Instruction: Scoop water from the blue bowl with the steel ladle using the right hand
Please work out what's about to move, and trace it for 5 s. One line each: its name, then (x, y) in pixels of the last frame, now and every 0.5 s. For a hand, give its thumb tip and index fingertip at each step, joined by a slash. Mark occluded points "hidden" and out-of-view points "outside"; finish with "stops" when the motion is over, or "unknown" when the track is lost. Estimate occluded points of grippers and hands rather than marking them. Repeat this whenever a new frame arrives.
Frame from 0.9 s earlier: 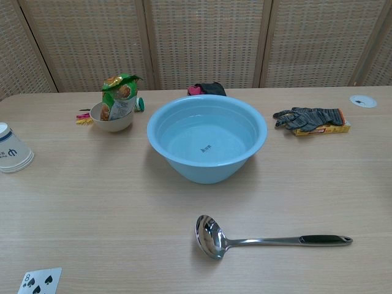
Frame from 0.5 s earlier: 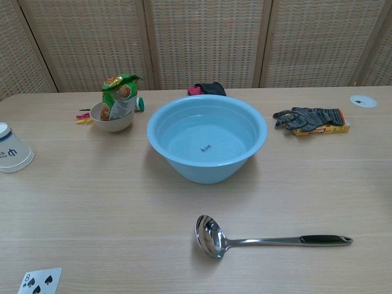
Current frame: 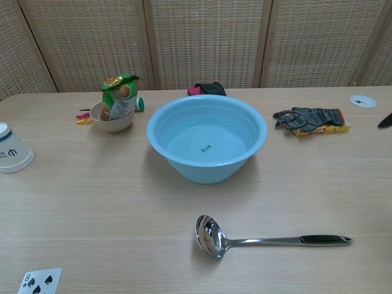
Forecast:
steel ladle with black handle: (262, 241) (262, 241) (262, 241) (262, 241) (262, 241) (262, 241) (264, 240) (274, 227) (285, 197) (281, 144) (259, 101)
right robot hand: (391, 156)/(379, 127) (358, 211)/(340, 189) (329, 238)/(314, 219) (321, 248)/(307, 229) (315, 248)/(304, 232) (308, 250)/(301, 238) (310, 243)/(304, 232) (323, 227)/(317, 217) (340, 196)/(333, 185) (334, 141)/(328, 132) (300, 95)/(296, 88)

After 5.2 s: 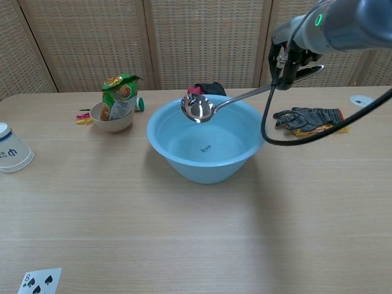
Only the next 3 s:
steel ladle with black handle: (244, 96) (241, 108) (249, 109) (253, 118) (253, 128) (253, 128) (257, 110)
right robot hand: (277, 88)/(274, 83) (269, 96)/(264, 90) (272, 93)/(267, 87) (277, 99)/(271, 93) (281, 110)/(276, 104) (283, 109)/(279, 103) (288, 92)/(283, 87)

